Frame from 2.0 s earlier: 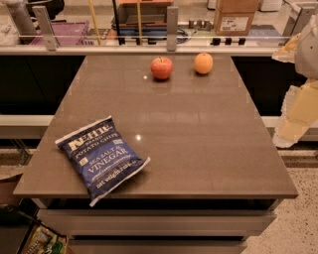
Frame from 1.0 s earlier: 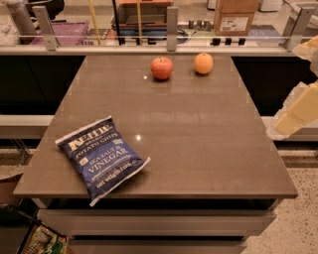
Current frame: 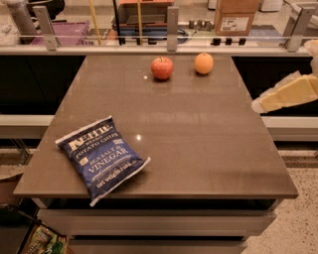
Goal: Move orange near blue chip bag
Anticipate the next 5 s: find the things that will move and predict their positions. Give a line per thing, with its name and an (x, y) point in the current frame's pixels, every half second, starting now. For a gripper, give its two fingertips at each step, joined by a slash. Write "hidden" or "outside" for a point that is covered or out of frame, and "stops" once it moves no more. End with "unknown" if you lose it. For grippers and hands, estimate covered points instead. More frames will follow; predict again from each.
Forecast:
robot gripper: (255, 107)/(307, 45) (245, 94)/(300, 42) (234, 87)/(294, 42) (232, 83)/(291, 41) (229, 77)/(288, 40) (225, 71)/(282, 38) (220, 68)/(274, 37) (220, 68)/(269, 38) (221, 68)/(266, 38) (219, 64)/(259, 35) (215, 62)/(251, 33)

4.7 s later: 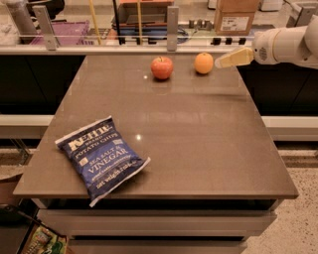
robot gripper: (218, 63)/(256, 34) (212, 63)/(248, 34) (204, 66)/(238, 38) (198, 69)/(230, 42) (194, 71)/(225, 45) (193, 73)/(222, 47) (193, 72)/(216, 50) (194, 69)/(206, 56) (193, 69)/(204, 57) (193, 68)/(204, 56) (197, 65)/(207, 53)

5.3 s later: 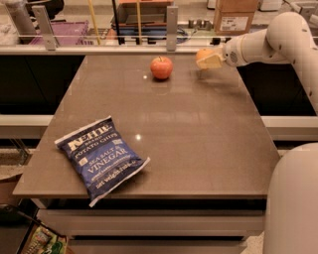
orange: (205, 59) (209, 52) (213, 47) (213, 45) (214, 43) (210, 49) (207, 58) (200, 68) (193, 79) (182, 94) (174, 109)
robot gripper: (199, 63)/(209, 52) (203, 59)/(212, 46) (207, 52)/(215, 41) (207, 50)/(215, 39) (207, 49)/(215, 37) (204, 56)/(212, 43) (200, 65)/(209, 51) (195, 77)/(202, 61) (189, 89)/(195, 71) (179, 105)/(184, 84) (170, 121)/(176, 97)

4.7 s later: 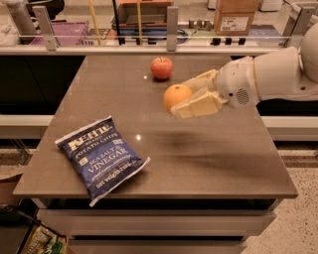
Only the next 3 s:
orange: (178, 99) (172, 114) (169, 122) (168, 128) (168, 133) stops
robot gripper: (175, 111)/(180, 88) (168, 126)/(174, 102) (166, 134)/(172, 110) (166, 140)/(171, 116) (166, 145)/(170, 121) (166, 144)/(170, 121) (164, 143)/(169, 119)

